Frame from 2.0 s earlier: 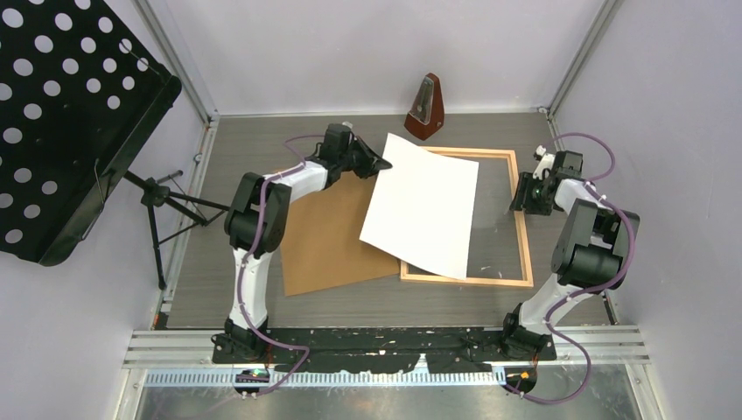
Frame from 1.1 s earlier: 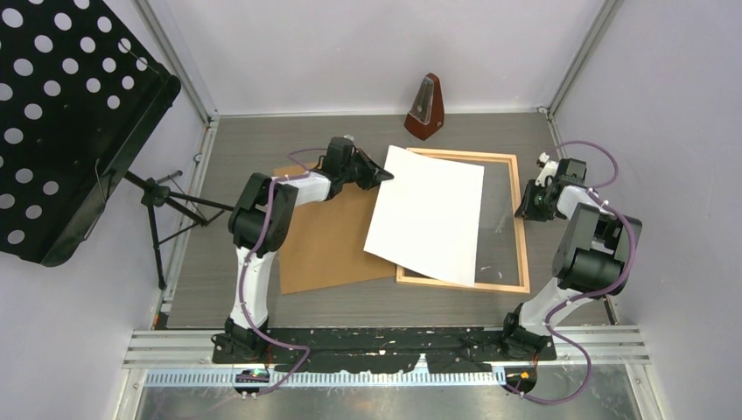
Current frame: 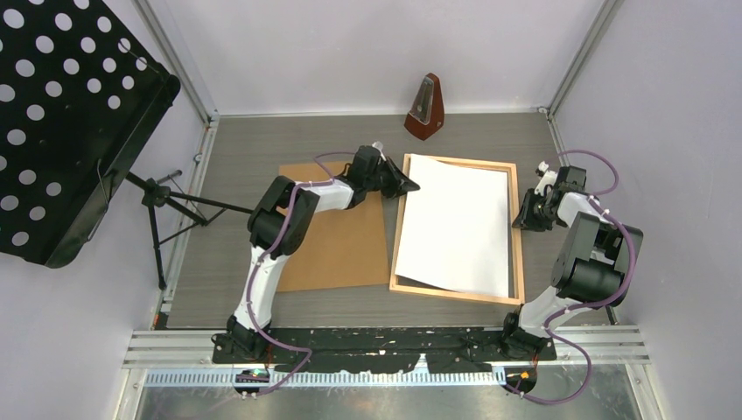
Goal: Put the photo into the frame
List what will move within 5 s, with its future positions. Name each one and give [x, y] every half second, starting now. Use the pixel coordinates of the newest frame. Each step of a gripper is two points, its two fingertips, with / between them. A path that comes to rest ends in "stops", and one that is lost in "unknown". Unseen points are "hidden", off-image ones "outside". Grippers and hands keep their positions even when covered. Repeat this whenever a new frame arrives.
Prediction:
robot's left gripper: [417, 186]/[418, 186] [420, 186]/[421, 186] [422, 182]/[422, 182] [419, 184]/[420, 184] [420, 191]/[421, 189] [416, 193]/[418, 191] [413, 191]/[416, 188] [413, 192]/[413, 191] [409, 194]/[410, 194] stops

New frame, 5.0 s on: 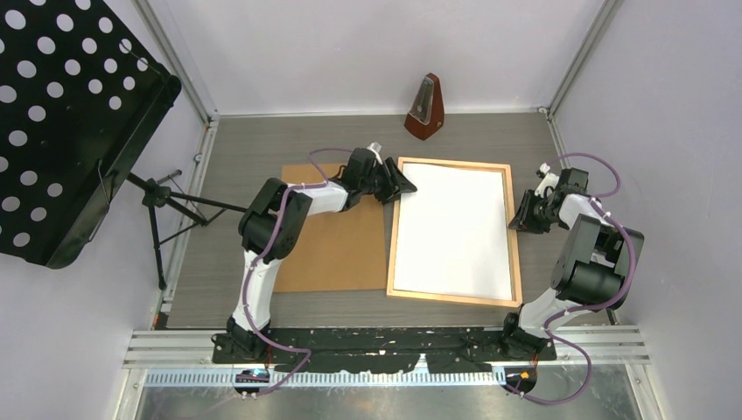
white photo sheet: [452, 230] [452, 230] [452, 230] [452, 230] [454, 228] [456, 226] [461, 217] stops
wooden picture frame: [453, 230] [453, 230] [453, 230] [453, 230] [454, 228] [456, 226] [463, 217] stops
robot's left gripper: [405, 194]/[414, 188] [404, 194]/[418, 187] [400, 197]/[417, 192] [389, 187]/[410, 185] [338, 178]/[368, 183] [286, 207]/[316, 216] [265, 223]/[294, 231] [257, 235]/[287, 241] [270, 246]/[298, 248] stops
robot's right gripper: [509, 226]/[515, 228] [509, 226]/[515, 229] [509, 226]/[515, 229] [509, 225]/[516, 228] [510, 224]/[517, 227] [512, 224]/[516, 225] [517, 211]/[526, 213] [489, 184]/[510, 184] [407, 199]/[426, 189] [383, 216]/[401, 207] [372, 217]/[389, 210]

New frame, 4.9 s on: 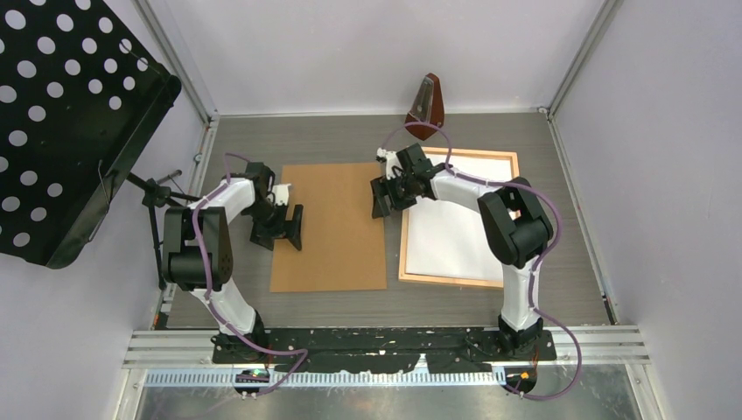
brown backing board: [330, 226] [333, 225] [337, 224] [340, 222] [342, 220] [344, 218] [349, 212] [351, 199] stops
robot's left gripper: [273, 249]/[300, 248] [277, 248]/[303, 246] [283, 246]/[308, 244] [280, 238]/[307, 235] [286, 238]/[312, 236] [292, 229]/[313, 228] [298, 218]/[316, 217] [305, 192]/[321, 192] [330, 187]/[341, 190] [332, 187]/[345, 188] [331, 187]/[336, 186]

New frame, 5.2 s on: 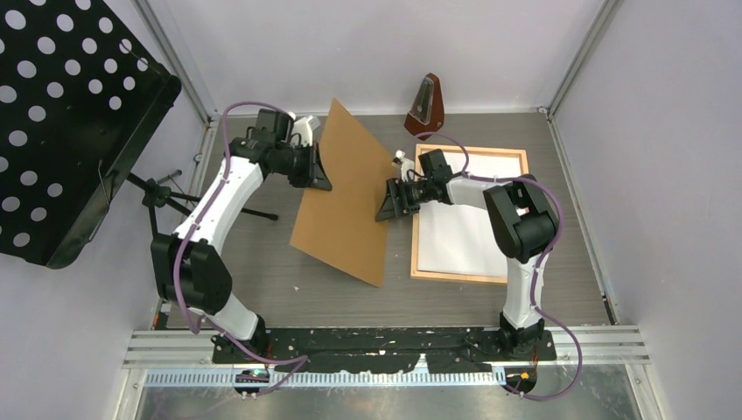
brown backing board: [350, 197] [337, 192] [330, 192] [335, 196] [337, 196] [353, 197] [361, 198] [367, 204] [373, 211] stops
robot's left gripper: [331, 187]/[331, 187] [321, 175]/[322, 175] [319, 180]/[320, 180] [327, 182]/[328, 182] [330, 183]/[354, 187] [351, 188]/[375, 197] [358, 193]/[382, 203] [361, 193]/[385, 203] [356, 189]/[380, 201] [357, 187]/[381, 201] [346, 187]/[371, 200]
robot's right gripper: [376, 220]/[389, 218] [377, 203]/[391, 201] [373, 183]/[387, 184] [364, 173]/[378, 177] [355, 168]/[367, 173] [359, 162]/[371, 167] [368, 160]/[380, 166] [373, 161]/[385, 166] [383, 166]/[400, 169] [386, 169]/[401, 172] [394, 176]/[395, 177]

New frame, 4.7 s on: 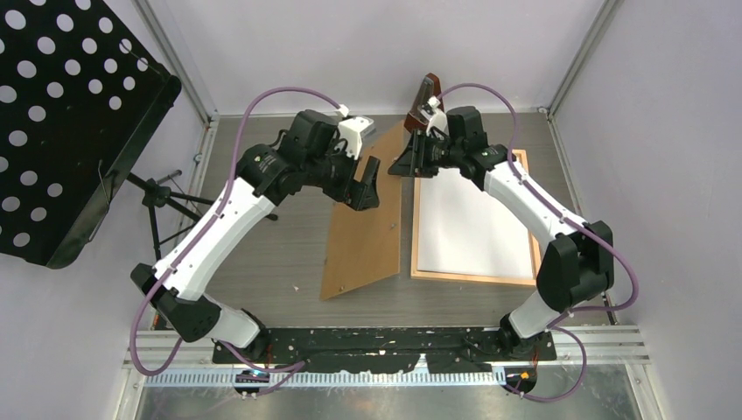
brown backing board: [368, 213] [376, 217] [408, 215] [434, 217] [451, 218] [464, 215] [477, 212] [480, 208] stops
robot's left gripper: [354, 188]/[379, 202] [338, 185]/[364, 197] [332, 182]/[357, 191] [338, 185]/[362, 194] [340, 184]/[363, 193] [340, 188]/[363, 196] stops
robot's right gripper: [389, 172]/[394, 173] [407, 177]/[407, 177] [448, 181]/[448, 182] [479, 186]/[480, 186] [502, 184]/[503, 184] [521, 178]/[522, 179] [524, 179]/[524, 180] [526, 175]/[527, 175] [525, 172]/[525, 173] stops

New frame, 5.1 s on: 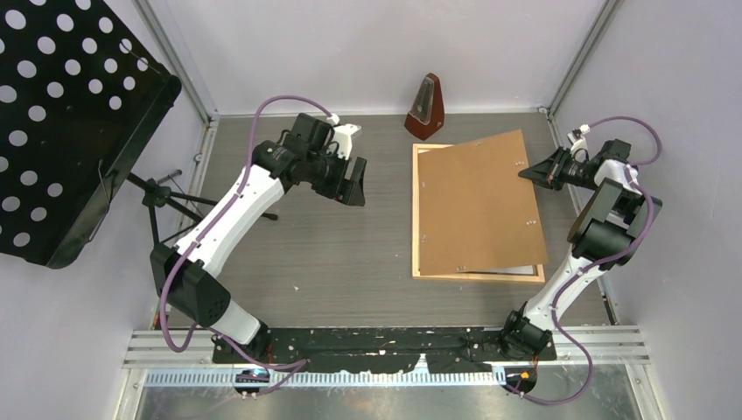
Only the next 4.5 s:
brown backing board: [477, 205] [477, 204] [477, 202] [476, 201] [476, 203] [475, 204] [473, 206] [470, 208] [466, 212] [463, 216]
robot's left gripper: [342, 193]/[363, 202] [342, 193]/[364, 202] [343, 194]/[364, 203] [343, 195]/[364, 203] [343, 195]/[365, 204] [344, 196]/[365, 204] [345, 197]/[367, 206] [351, 199]/[371, 207] [359, 196]/[381, 203] [356, 203]/[377, 210]
robot's right gripper: [521, 175]/[521, 175] [522, 176]/[522, 177] [522, 174]/[522, 174] [523, 170]/[523, 170] [521, 175]/[521, 175] [520, 179]/[521, 180] [520, 180]/[520, 181] [516, 188]/[516, 188] [513, 190]/[514, 191] [494, 193]/[505, 200]

